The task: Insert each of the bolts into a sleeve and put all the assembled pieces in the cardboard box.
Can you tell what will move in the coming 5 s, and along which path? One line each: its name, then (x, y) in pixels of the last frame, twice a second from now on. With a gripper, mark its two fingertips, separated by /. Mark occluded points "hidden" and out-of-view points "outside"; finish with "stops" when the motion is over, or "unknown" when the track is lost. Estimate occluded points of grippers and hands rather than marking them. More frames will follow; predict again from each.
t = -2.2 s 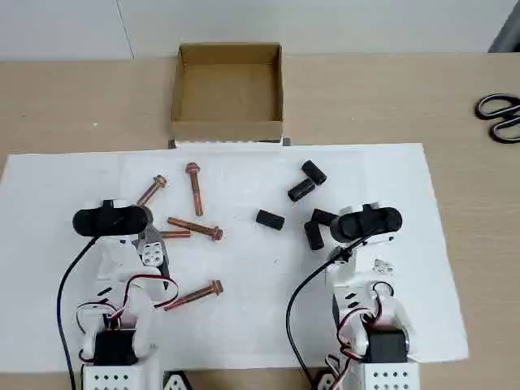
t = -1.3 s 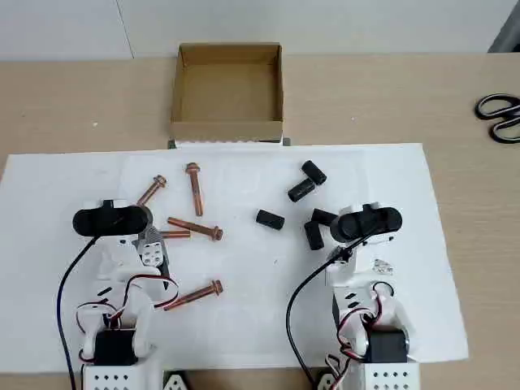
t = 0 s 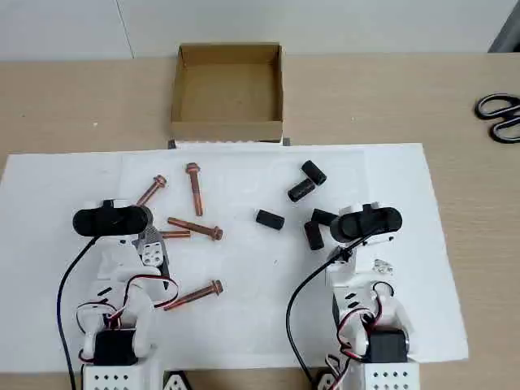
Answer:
left gripper: (140, 209)/(146, 208) (154, 210)/(161, 210) (165, 211)/(173, 212) (164, 212)/(172, 214) (159, 208)/(169, 209) (151, 195)/(162, 196) (139, 202)/(150, 203) stops
right gripper: (336, 221)/(344, 219) (336, 221)/(344, 219) (339, 222)/(347, 220) (349, 227)/(358, 224) (361, 210)/(371, 209) (357, 206)/(369, 206) (353, 222)/(366, 220) (331, 232)/(348, 227) (310, 239)/(330, 231) (308, 237)/(330, 231) (307, 236)/(328, 231)

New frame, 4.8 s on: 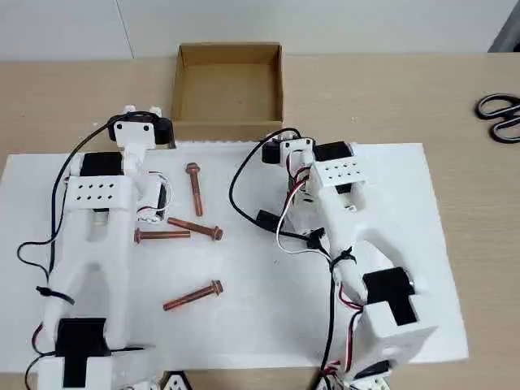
copper bolt: (195, 188) (195, 188) (195, 188) (195, 188) (195, 188) (195, 188) (195, 188) (195, 188) (195, 188) (196, 186) (202, 175)
black sleeve: (314, 235) (314, 235) (315, 235) (320, 232) (353, 234) (374, 254) (379, 260) (379, 260) (379, 260) (379, 260) (374, 259)
left gripper: (137, 201)/(149, 202) (139, 208)/(150, 209) (141, 216)/(151, 217) (138, 211)/(149, 212) (165, 196)/(175, 198) (180, 168)/(194, 171) (190, 162)/(211, 168) (180, 166)/(204, 173) (182, 169)/(203, 174) (185, 170)/(203, 173) (194, 157)/(209, 159)
right gripper: (306, 236)/(329, 231) (307, 235)/(327, 231) (308, 235)/(324, 231) (312, 232)/(328, 228) (345, 233)/(362, 230) (365, 253)/(383, 250) (370, 258)/(388, 256) (370, 258)/(388, 256) (370, 258)/(388, 256) (370, 258)/(388, 256) (365, 256)/(383, 255)

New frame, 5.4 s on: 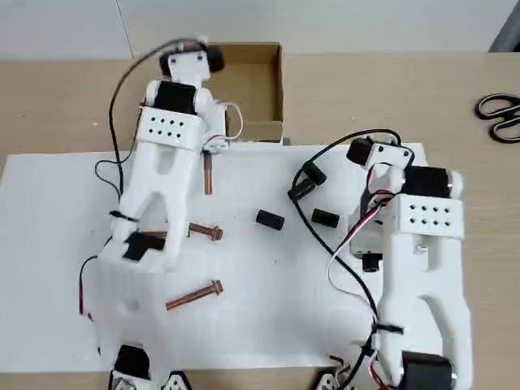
copper bolt: (207, 166) (197, 148) (180, 189) (180, 195) (180, 200) (200, 211) (219, 222) (227, 230) (232, 238) (238, 247) (241, 251)
black sleeve: (370, 258) hidden (375, 250) (324, 248) (272, 245) (254, 247) (245, 253) (240, 259) hidden hidden (241, 251)
left gripper: (201, 146)/(214, 148) (189, 126)/(204, 128) (165, 167)/(184, 168) (160, 176)/(180, 174) (155, 186)/(175, 181) (176, 197)/(197, 191) (198, 206)/(218, 200) (207, 213)/(227, 209) (214, 222)/(235, 221) (221, 231)/(243, 232) (224, 235)/(249, 237)
right gripper: (362, 255)/(380, 254) (366, 245)/(386, 244) (362, 246)/(386, 244) (312, 247)/(334, 240) (263, 247)/(282, 237) (245, 250)/(263, 239) (236, 255)/(254, 244) (231, 261)/(250, 249) (233, 260)/(251, 248) stops

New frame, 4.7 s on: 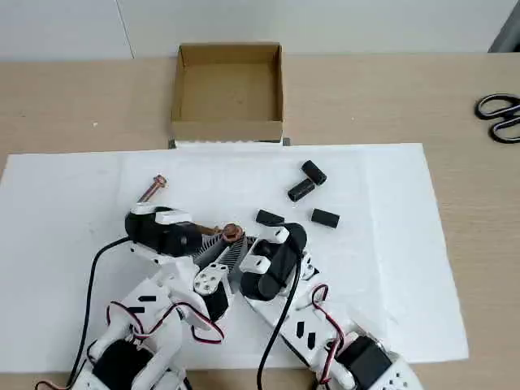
copper bolt: (240, 250) (241, 251) (241, 257) (257, 247) (281, 232) (303, 210) (289, 149) (274, 100) (265, 70) hidden hidden
black sleeve: hidden (241, 251) (240, 254) (255, 247) (280, 232) (303, 208) (290, 147) (273, 95) (263, 64) hidden hidden
left gripper: (223, 235)/(246, 236) (225, 236)/(250, 238) (219, 231)/(252, 239) (181, 217)/(199, 220) (151, 214)/(158, 214) (154, 234)/(162, 234) stops
right gripper: (236, 260)/(253, 247) (234, 258)/(253, 245) (234, 259)/(253, 246) (247, 249)/(266, 238) (271, 231)/(291, 225) (293, 207)/(313, 204) (278, 149)/(299, 146) (264, 101)/(283, 98) (255, 78)/(273, 76) (255, 94)/(272, 92) (254, 109)/(273, 108)

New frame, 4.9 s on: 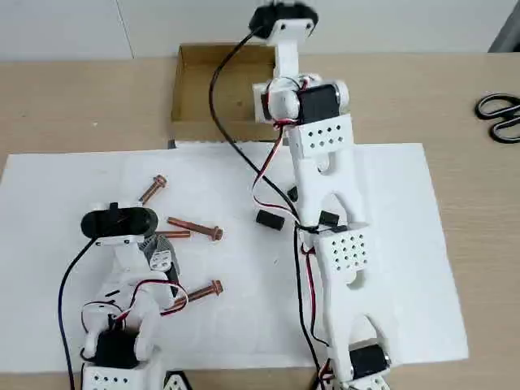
black sleeve: (270, 219) (270, 219) (270, 219) (270, 219) (270, 219) hidden hidden (262, 215) (283, 220) (329, 234) (365, 245)
left gripper: (154, 234)/(162, 234) (154, 234)/(162, 234) (154, 234)/(162, 234) (154, 234)/(162, 234) (154, 234)/(162, 234) (154, 234)/(162, 234) (154, 234)/(162, 234) (154, 234)/(162, 234) (152, 222)/(160, 223) (148, 197)/(157, 199) (142, 177)/(153, 181)
right gripper: (255, 108)/(273, 108) (248, 115)/(274, 110) (254, 160)/(273, 145) (257, 198)/(273, 181) (258, 223)/(273, 204) (263, 229)/(275, 209) (264, 226)/(273, 211) (258, 222)/(268, 207) (277, 224)/(287, 210) (322, 238)/(333, 225) (362, 255)/(375, 243)

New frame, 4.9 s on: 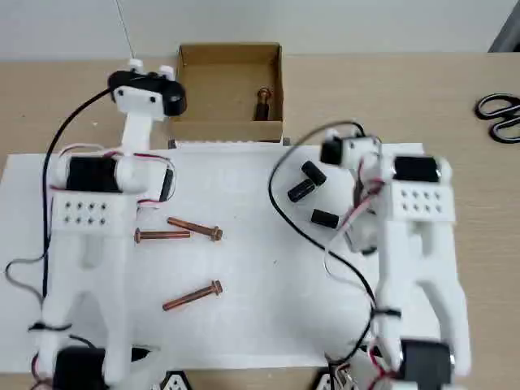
black sleeve: (365, 245) hidden hidden hidden hidden hidden hidden (354, 230) hidden hidden (262, 229)
copper bolt: (147, 197) (147, 197) (147, 197) (147, 197) (147, 197) (147, 197) (153, 181) (158, 166) (166, 181) (167, 174) (178, 202)
left gripper: (145, 176)/(155, 180) (132, 178)/(146, 186) (136, 177)/(154, 189) (142, 178)/(160, 190) (146, 180)/(161, 190) (149, 183)/(162, 191) (153, 164)/(166, 171) (155, 145)/(169, 150) (155, 160)/(169, 158) (149, 148)/(167, 143) (154, 184)/(175, 178)
right gripper: (357, 249)/(370, 236) (380, 277)/(395, 268) (384, 282)/(400, 274) (384, 282)/(400, 274) (384, 282)/(400, 274) (384, 282)/(400, 274) (366, 261)/(383, 251) (346, 237)/(364, 226) (306, 222)/(324, 211) (279, 233)/(298, 222) (254, 236)/(272, 224)

